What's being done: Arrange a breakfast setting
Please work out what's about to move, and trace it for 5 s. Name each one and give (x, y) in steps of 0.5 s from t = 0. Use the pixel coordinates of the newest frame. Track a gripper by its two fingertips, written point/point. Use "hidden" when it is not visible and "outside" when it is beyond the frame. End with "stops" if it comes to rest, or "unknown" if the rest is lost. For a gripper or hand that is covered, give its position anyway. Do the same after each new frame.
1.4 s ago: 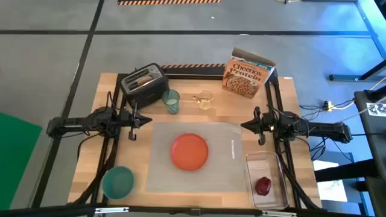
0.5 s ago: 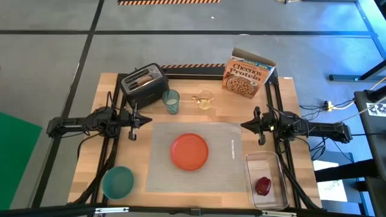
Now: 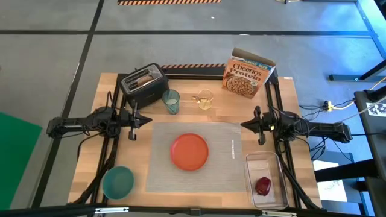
robot's left gripper: (153, 120)/(153, 120) (153, 120)/(153, 120) (149, 115)/(149, 115) (140, 98)/(140, 98) (150, 78)/(155, 83) (157, 76)/(162, 81) (158, 77)/(162, 83) (158, 77)/(162, 83) (161, 81)/(164, 88) (163, 83)/(166, 90) (163, 86)/(166, 93)
robot's right gripper: (241, 124)/(241, 124) (249, 103)/(249, 103) (253, 98)/(253, 98) (259, 83)/(262, 79) (272, 74)/(286, 70) (266, 81)/(278, 79) (265, 76)/(276, 73) (261, 78)/(272, 76) (273, 62)/(282, 58) (250, 63)/(255, 57) (248, 67)/(251, 64)

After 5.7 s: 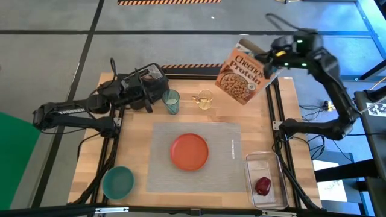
orange Cheerios cereal box: (248, 72) (252, 90) (255, 101) (256, 100) (253, 98) (238, 95) (226, 95) (224, 95) (224, 94) (220, 97) (180, 95)
robot's left gripper: (162, 80)/(166, 89) (171, 80)/(175, 92) (177, 88)/(180, 101) (177, 90)/(180, 103) (178, 94)/(180, 107) (185, 91)/(185, 106) (198, 92)/(197, 108) (198, 89)/(200, 106) (204, 99)/(204, 110) (199, 102)/(199, 107) (156, 96)/(157, 101)
robot's right gripper: (255, 57)/(255, 57) (258, 79)/(258, 79) (249, 98)/(250, 98) (251, 99)/(253, 97) (251, 94)/(251, 94) (245, 89)/(245, 89) (233, 94)/(233, 94) (232, 90)/(232, 90) (233, 89)/(233, 89) (237, 89)/(236, 85) (254, 71)/(257, 63)

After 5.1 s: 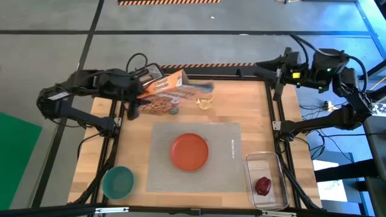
orange Cheerios cereal box: (172, 94) (154, 120) (154, 134) (145, 142) (136, 148) (129, 149) (124, 146) (118, 149) (113, 151) (114, 151) (116, 150)
robot's left gripper: (150, 97)/(150, 102) (136, 115)/(134, 120) (133, 123)/(130, 128) (131, 122)/(127, 126) (133, 123)/(128, 127) (130, 132)/(125, 133) (131, 129)/(127, 129) (127, 130)/(123, 130) (122, 134)/(118, 134) (124, 137)/(120, 135) (126, 137)/(123, 134)
robot's right gripper: (253, 73)/(255, 65) (242, 81)/(245, 74) (217, 107)/(219, 102) (191, 137)/(195, 133) (179, 152)/(183, 146) (175, 152)/(179, 147) (171, 154)/(175, 150) stops

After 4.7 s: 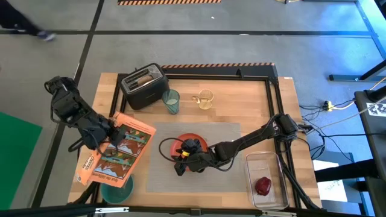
robot's left gripper: (125, 137)/(122, 135) (126, 138)/(123, 135) (126, 140)/(124, 136) (125, 142)/(123, 138) (125, 143)/(123, 139) (122, 146)/(121, 142) stops

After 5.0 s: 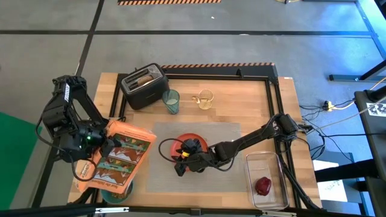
orange Cheerios cereal box: (115, 157) (113, 157) (115, 154) (118, 153) (119, 152) (122, 157) (126, 162) (157, 134) (195, 99) (221, 59) (233, 68)
robot's left gripper: (121, 145)/(119, 142) (121, 145)/(119, 142) (124, 142)/(121, 139) (127, 138)/(123, 136) (128, 136)/(124, 135) (130, 137)/(126, 136) (132, 140)/(128, 140) (148, 138)/(143, 141) (178, 105)/(176, 111) (205, 74)/(205, 79) (215, 78)/(215, 84)
robot's right gripper: (171, 156)/(176, 151) (171, 156)/(175, 151) (171, 156)/(175, 151) (171, 156)/(175, 151) (171, 156)/(175, 151) (171, 156)/(175, 151) (170, 156)/(175, 151) (181, 126)/(186, 121) (222, 85)/(227, 76) (262, 58)/(269, 46) (261, 67)/(265, 51)

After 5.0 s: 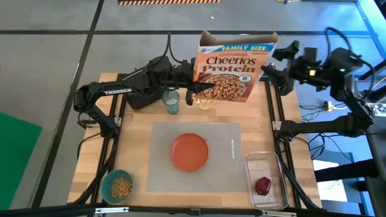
orange Cheerios cereal box: (233, 68) (234, 74) (236, 68) (241, 63) (246, 68) (246, 81) stops
robot's left gripper: (215, 78)/(215, 84) (216, 83)/(215, 88) (215, 78)/(215, 88) (190, 73)/(193, 86) (187, 87)/(190, 100) (187, 87)/(190, 100) (186, 90)/(190, 103) (183, 92)/(187, 105) (175, 107)/(179, 118) (139, 145)/(141, 157) (123, 167)/(122, 175)
robot's right gripper: (261, 67)/(265, 51) (243, 75)/(243, 66) (241, 71)/(241, 71) (257, 56)/(257, 56) (252, 74)/(252, 74) (251, 86)/(251, 86) (249, 89)/(253, 85) (258, 78)/(266, 72) (266, 69)/(275, 63) (243, 78)/(246, 70) (223, 87)/(228, 77)

